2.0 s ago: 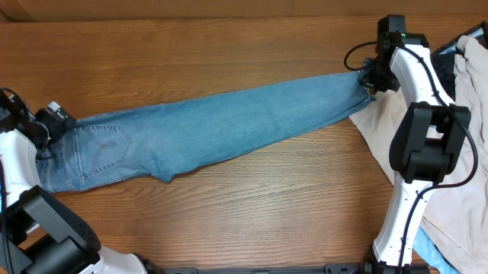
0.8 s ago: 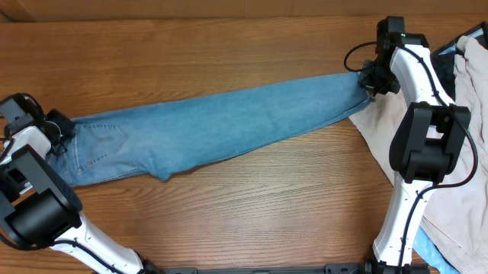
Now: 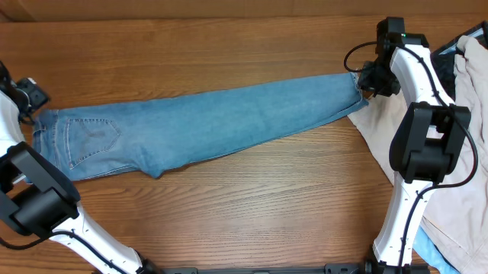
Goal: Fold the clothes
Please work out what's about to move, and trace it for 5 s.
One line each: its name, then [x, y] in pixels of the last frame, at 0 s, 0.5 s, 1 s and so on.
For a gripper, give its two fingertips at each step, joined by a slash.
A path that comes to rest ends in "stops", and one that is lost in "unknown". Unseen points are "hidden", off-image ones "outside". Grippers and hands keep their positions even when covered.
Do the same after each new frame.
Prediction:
blue jeans: [189, 128] [189, 128] [189, 128] [190, 128] [202, 125] [202, 124] [185, 126] stops
robot's left gripper: [23, 112]/[42, 96] [54, 115]/[71, 96] [91, 112]/[112, 96] [97, 117]/[111, 107] [94, 118]/[112, 105] [94, 118]/[112, 105] [94, 118]/[112, 105] [94, 119]/[112, 106] [81, 128]/[111, 111] [48, 141]/[79, 120] [71, 145]/[97, 125]
robot's right gripper: [368, 90]/[378, 92] [356, 89]/[370, 90] [346, 92]/[361, 93] [353, 93]/[353, 93] [396, 76]/[396, 76] [270, 80]/[270, 80] [200, 111]/[200, 110] [185, 112]/[203, 105] [236, 110]/[256, 106] [247, 111]/[267, 107] [247, 111]/[267, 107]

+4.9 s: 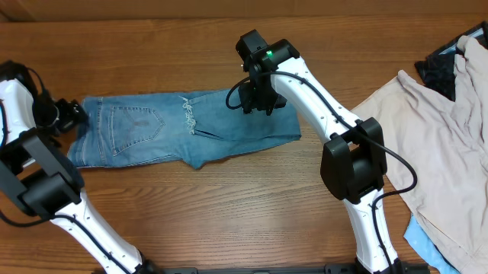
blue jeans: [185, 126] [185, 126] [185, 126] [150, 125] [142, 116] [167, 105] [180, 104] [190, 106] [196, 109] [187, 111] [183, 111]
robot's left gripper: [65, 144]/[91, 124] [77, 142]/[96, 128] [89, 133]/[90, 133] [51, 126]/[52, 125] [46, 65]/[47, 64] [139, 53]/[140, 53] [172, 64]/[173, 64] [191, 77]/[192, 77] [203, 84]/[218, 83] [180, 81]/[195, 78] [138, 87]/[153, 82]
robot's right gripper: [247, 111]/[267, 107] [248, 111]/[268, 108] [248, 111]/[268, 108] [269, 98]/[290, 97] [276, 93]/[297, 93] [267, 102]/[287, 101] [258, 107]/[278, 105] [244, 116]/[264, 113] [240, 121]/[259, 119] [242, 124]/[263, 122] [222, 100]/[242, 97]

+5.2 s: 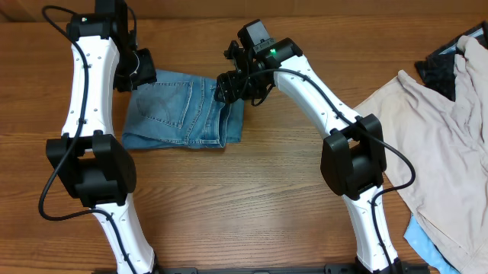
blue jeans: [183, 111] [183, 111] [183, 111] [201, 96] [218, 93] [226, 92] [230, 97] [242, 109] [243, 111] [240, 109] [237, 109]
robot's left gripper: [138, 87]/[154, 82] [138, 87]/[154, 82] [138, 90]/[154, 84] [138, 90]/[153, 84] [152, 85]/[164, 82] [179, 89]/[193, 89] [185, 119]/[187, 119] [200, 143]/[203, 143] [178, 68]/[197, 68] [183, 83]/[196, 84] [181, 128]/[186, 128]
robot's right gripper: [216, 99]/[237, 96] [215, 104]/[228, 102] [220, 99]/[220, 99] [234, 78]/[235, 78] [264, 87]/[264, 87] [267, 88]/[271, 88] [268, 87]/[273, 87] [266, 85]/[280, 85] [303, 61]/[322, 62] [272, 112]/[289, 112] [271, 118]/[288, 118]

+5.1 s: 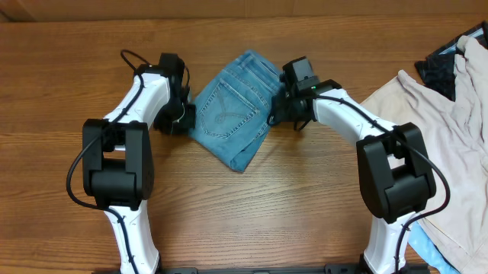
blue jeans: [237, 110] [244, 107] [244, 107] [243, 111] [240, 130] [239, 132] [239, 132] [238, 132] [229, 135] [147, 124] [103, 122]
robot's left gripper: [181, 136]/[185, 136] [187, 138]/[188, 138] [192, 68]/[212, 69] [216, 106]/[217, 106] [210, 133]/[212, 133] [192, 115]/[220, 113] [200, 87]/[227, 89] [223, 95]/[236, 96] [221, 100]/[223, 100] [91, 104]/[93, 102] [36, 98]/[65, 79]
robot's right gripper: [275, 111]/[291, 110] [288, 98]/[307, 98] [288, 99]/[307, 99] [288, 101]/[308, 101] [287, 103]/[309, 103] [287, 103]/[309, 103] [288, 103]/[309, 103] [288, 103]/[309, 103] [292, 106]/[315, 106] [315, 92]/[340, 94] [314, 94]/[339, 96]

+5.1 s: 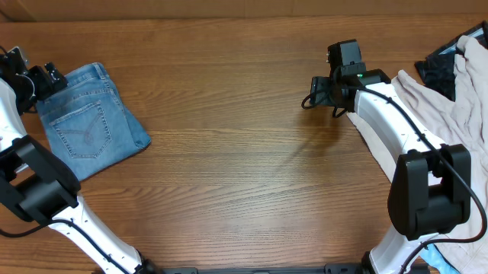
blue jeans: [91, 121] [90, 121] [89, 122] [87, 123] [69, 127] [64, 128] stops
robot's left gripper: [37, 99]/[66, 80] [118, 77]/[150, 68] [141, 106]/[175, 99] [141, 143]/[174, 136] [95, 162]/[131, 150] [102, 153]/[137, 143] [168, 110]/[202, 112] [158, 127]/[195, 127] [126, 127]/[173, 129] [98, 161]/[148, 157] [109, 175]/[155, 172]
robot's right gripper: [314, 95]/[340, 97] [314, 96]/[340, 98] [315, 103]/[341, 105] [316, 107]/[342, 108] [316, 107]/[342, 109] [316, 107]/[343, 109] [305, 114]/[338, 117] [317, 107]/[355, 111] [338, 127]/[381, 128] [351, 150]/[393, 153] [354, 155]/[397, 161]

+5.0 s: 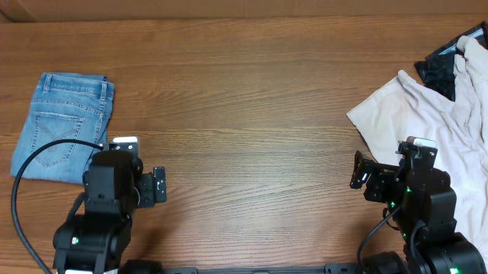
robot's left gripper: [109, 175]/[155, 172] [114, 174]/[158, 172] [118, 175]/[161, 174] [121, 176]/[163, 176] [121, 176]/[163, 176] [121, 176]/[163, 176] [121, 176]/[163, 176] [113, 177]/[158, 175] [121, 180]/[164, 177] [133, 162]/[174, 163] [136, 160]/[176, 161]
robot's right gripper: [354, 155]/[397, 161] [355, 158]/[398, 163] [361, 166]/[403, 169] [342, 153]/[382, 146] [334, 158]/[374, 152] stops

